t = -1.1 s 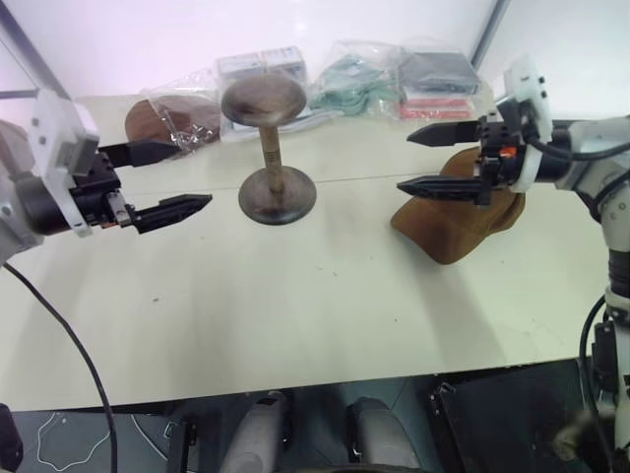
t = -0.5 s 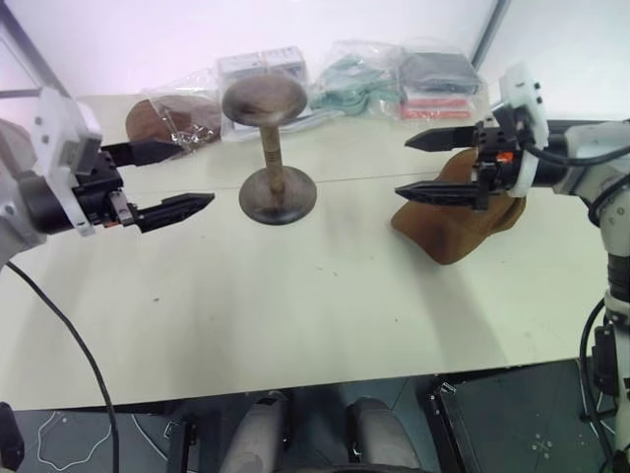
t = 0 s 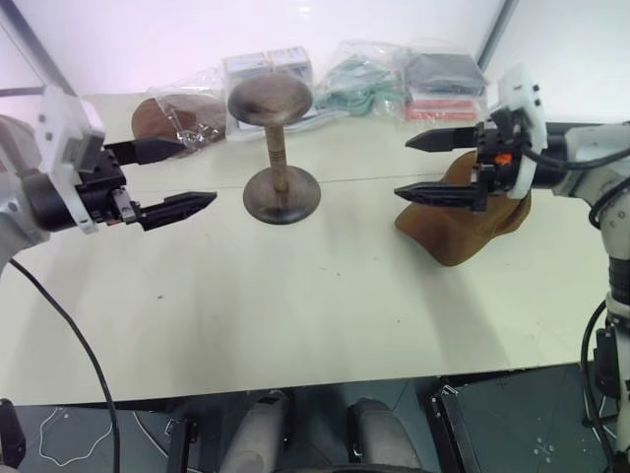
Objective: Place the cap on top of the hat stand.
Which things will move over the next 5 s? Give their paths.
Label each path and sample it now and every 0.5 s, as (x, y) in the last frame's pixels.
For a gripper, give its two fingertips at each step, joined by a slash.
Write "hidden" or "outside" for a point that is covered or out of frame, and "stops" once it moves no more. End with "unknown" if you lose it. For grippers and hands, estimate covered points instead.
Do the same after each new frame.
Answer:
brown baseball cap: (470, 205) (470, 205) (470, 205) (470, 205) (470, 205) (470, 205) (470, 205) (477, 210) (476, 205) (469, 188) (464, 161)
left gripper: (187, 147)/(218, 194) (198, 151)/(227, 197) (214, 159)/(241, 205) (226, 157)/(251, 202) (233, 147)/(258, 192) (235, 138)/(261, 183) (235, 126)/(263, 172) (238, 122)/(267, 169) (238, 121)/(269, 168) (240, 123)/(271, 169) (239, 126)/(270, 171)
right gripper: (405, 145)/(394, 191) (406, 158)/(383, 203) (427, 191)/(389, 223) (452, 216)/(410, 241) (469, 231)/(430, 256) (467, 236)/(430, 262) (462, 237)/(429, 265) (477, 236)/(445, 263) (482, 251)/(476, 256) (482, 232)/(479, 237) (481, 204)/(478, 210)

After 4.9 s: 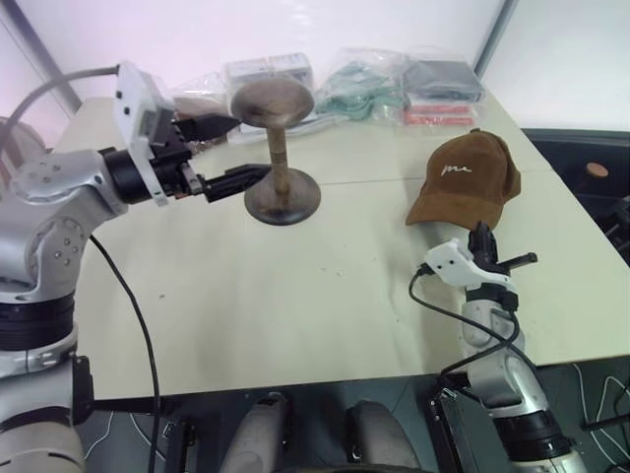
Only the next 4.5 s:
brown baseball cap: (466, 180) (459, 86) (372, 33) (325, 63) (278, 94) (280, 136) (279, 149) (275, 150) stops
left gripper: (242, 121)/(273, 168) (225, 147)/(259, 184) (217, 159)/(254, 188) (197, 161)/(238, 194) (178, 164)/(222, 199) (173, 166)/(218, 202) (172, 164)/(217, 201) (173, 159)/(218, 197) (182, 159)/(226, 197) (191, 163)/(233, 200)
right gripper: (481, 221)/(478, 227) (480, 136)/(476, 142) (411, 78)/(407, 86) (367, 111)/(363, 119) (323, 144)/(320, 153) (326, 184)/(323, 191) (329, 200)/(317, 217) (329, 205)/(304, 238) (356, 193)/(329, 230) (372, 154)/(348, 188)

